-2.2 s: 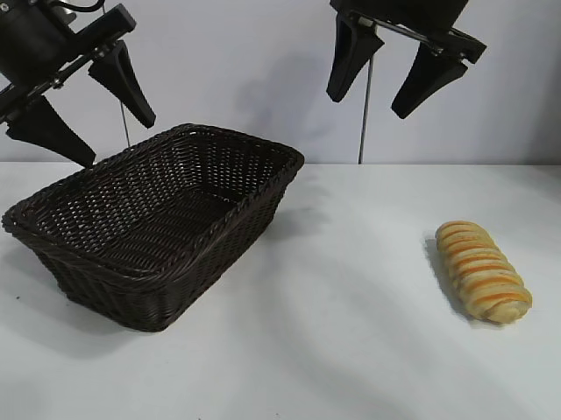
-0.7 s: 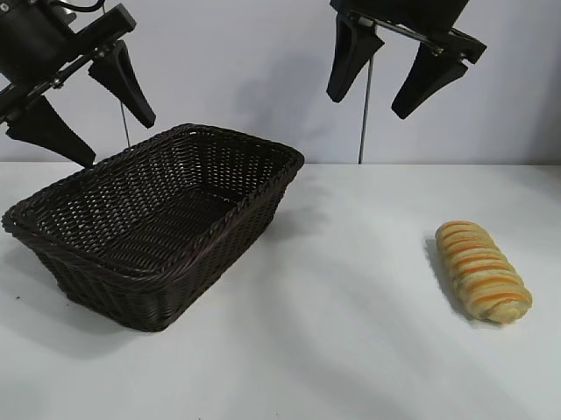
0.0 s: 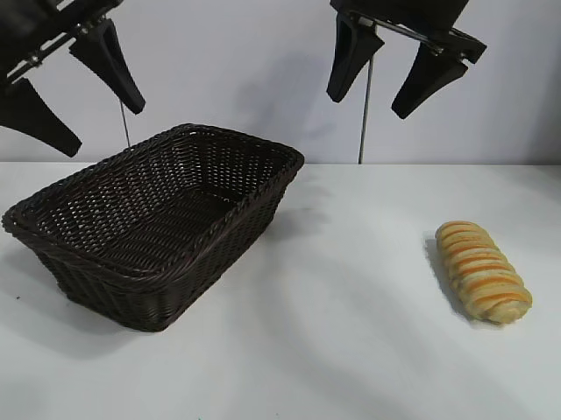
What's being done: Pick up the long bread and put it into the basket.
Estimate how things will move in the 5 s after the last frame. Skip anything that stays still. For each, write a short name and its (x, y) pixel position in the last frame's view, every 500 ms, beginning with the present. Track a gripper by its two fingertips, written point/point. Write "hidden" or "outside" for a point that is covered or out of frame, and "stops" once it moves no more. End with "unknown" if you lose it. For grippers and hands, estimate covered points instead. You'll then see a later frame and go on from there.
dark wicker basket: (154, 225) (154, 225) (154, 225) (154, 225) (155, 226) (157, 227) (160, 229) (172, 222) (191, 184) (199, 194) (208, 205)
left gripper: (75, 154)/(140, 112) (34, 186)/(98, 144) (5, 217)/(69, 172) (9, 243)/(70, 186) (31, 260)/(81, 200) (49, 272)/(76, 235) (64, 282)/(73, 262) (67, 270)/(77, 251) (78, 222)/(88, 207) (84, 215)/(97, 204) (91, 207)/(105, 200)

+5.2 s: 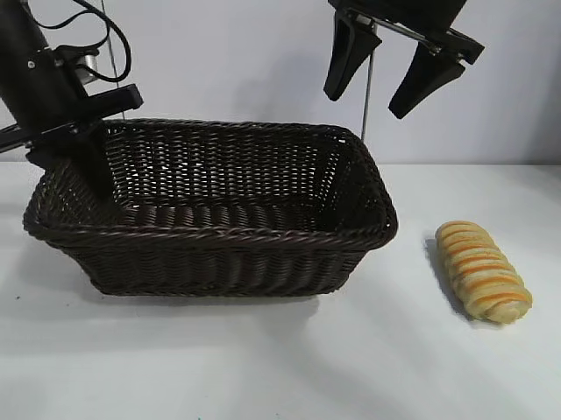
dark wicker basket: (211, 208) (214, 223) (217, 237) stops
left gripper: (93, 205)/(108, 199) (101, 218)/(116, 212) (109, 231)/(124, 226) (87, 219)/(132, 206) (68, 173)/(134, 151) (67, 123)/(135, 93) (82, 134)/(150, 100) (98, 144)/(165, 106) (108, 150)/(174, 110) stops
right gripper: (331, 100)/(396, 117) (331, 99)/(396, 117) (330, 99)/(395, 117) (330, 99)/(395, 117) (330, 99)/(395, 117) (333, 100)/(398, 118) (339, 103)/(404, 118) (345, 107)/(411, 119) (362, 117)/(429, 126) (393, 137)/(464, 142) (425, 158)/(499, 159)

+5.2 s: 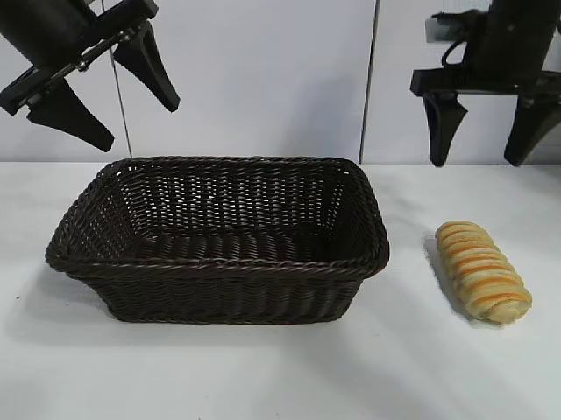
long striped bread: (482, 272) (482, 272) (482, 272) (483, 271) (488, 253) (483, 176) (456, 141) (398, 145) (308, 171) (272, 215) (253, 238)
right gripper: (437, 166)/(513, 165) (442, 226)/(516, 222) (440, 261)/(511, 255) (442, 280)/(506, 271) (466, 257)/(497, 247) (461, 181)/(493, 170) (432, 143)/(465, 135) (374, 144)/(408, 138) (284, 169)/(317, 162) (252, 212)/(286, 203) (230, 216)/(293, 213)

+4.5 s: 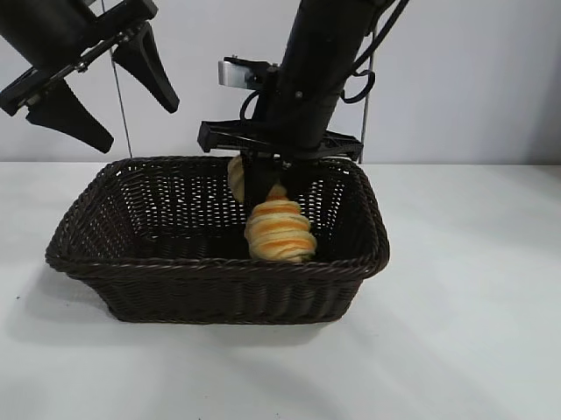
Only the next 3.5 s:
long striped bread: (273, 214) (254, 237) stops
right gripper: (253, 212)/(286, 203) (231, 216)/(293, 212) (230, 173)/(290, 173) (276, 113)/(333, 128) (302, 87)/(357, 105) (309, 78)/(365, 96) stops

